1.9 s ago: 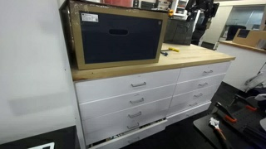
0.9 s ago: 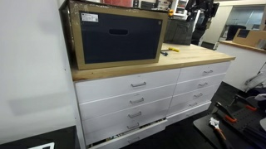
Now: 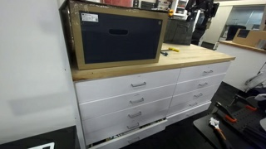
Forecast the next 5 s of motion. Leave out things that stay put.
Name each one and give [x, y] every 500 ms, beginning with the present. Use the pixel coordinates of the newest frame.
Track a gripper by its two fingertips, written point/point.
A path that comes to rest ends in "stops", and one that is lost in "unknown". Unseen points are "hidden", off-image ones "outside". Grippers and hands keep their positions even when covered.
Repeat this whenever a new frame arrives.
gripper: [201, 26]/[188, 22] [201, 27]/[187, 23] [194, 40]/[181, 37] [191, 56]/[178, 55] [189, 71]/[177, 72] [185, 84]/[174, 86] [181, 91]/[170, 94] [178, 97]/[166, 99] [174, 101]/[162, 103] [167, 106]/[156, 108] [164, 108]/[152, 110]

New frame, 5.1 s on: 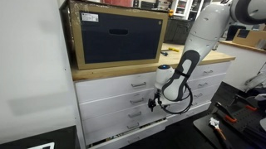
gripper: [164, 109]/[152, 110] [161, 111]/[150, 112] [158, 112]/[147, 112] [156, 113]/[145, 112] [155, 114]/[144, 112] [153, 115]/[143, 113] [153, 115]/[142, 114] [152, 116]/[142, 114] [153, 114]/[143, 112] [154, 115]/[144, 113] [151, 114]/[141, 112]

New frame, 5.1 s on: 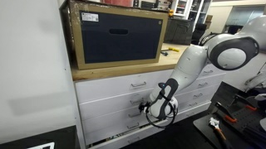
gripper: [151, 114]/[141, 111] [151, 115]/[141, 112] [152, 117]/[142, 114] [153, 117]/[143, 114] [153, 117]/[143, 113] [152, 118]/[142, 115] [145, 126]/[134, 122] [142, 124]/[130, 120] [144, 120]/[132, 116] [146, 116]/[135, 112] [147, 115]/[135, 111]

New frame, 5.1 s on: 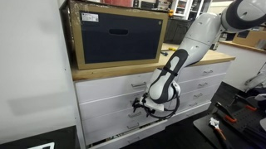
gripper: [146, 115]/[135, 111] [142, 113]/[130, 109] [139, 110]/[127, 105] [140, 104]/[129, 99] [143, 108]/[132, 102] [147, 107]/[136, 100] [148, 106]/[138, 99] [150, 104]/[141, 96] [150, 106]/[141, 98] [150, 107]/[141, 99] [148, 108]/[140, 100]

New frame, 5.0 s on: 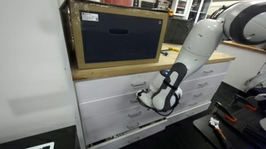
white drawer with metal handle: [130, 101] [130, 101] [130, 101] [130, 101] [130, 101] [130, 101] [130, 103] [131, 104] [131, 106] [132, 107] [132, 108]
gripper: [148, 108]/[140, 100] [148, 109]/[140, 100] [147, 110]/[140, 101] [146, 110]/[140, 101] [146, 111]/[140, 101] [146, 111]/[139, 101] [146, 111]/[139, 101] [148, 114]/[140, 104] [148, 114]/[141, 104] [150, 115]/[141, 106] [148, 116]/[137, 109]

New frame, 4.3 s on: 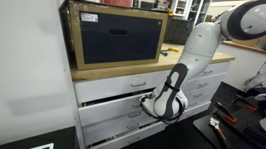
white drawer with metal handle: [132, 106] [132, 107] [132, 108] [132, 107] [130, 103] [130, 102] [130, 101] [130, 101] [130, 103] stops
gripper: [150, 115]/[141, 105] [147, 117]/[137, 109] [148, 115]/[137, 109] [147, 113]/[136, 107] [144, 107]/[134, 102] stops

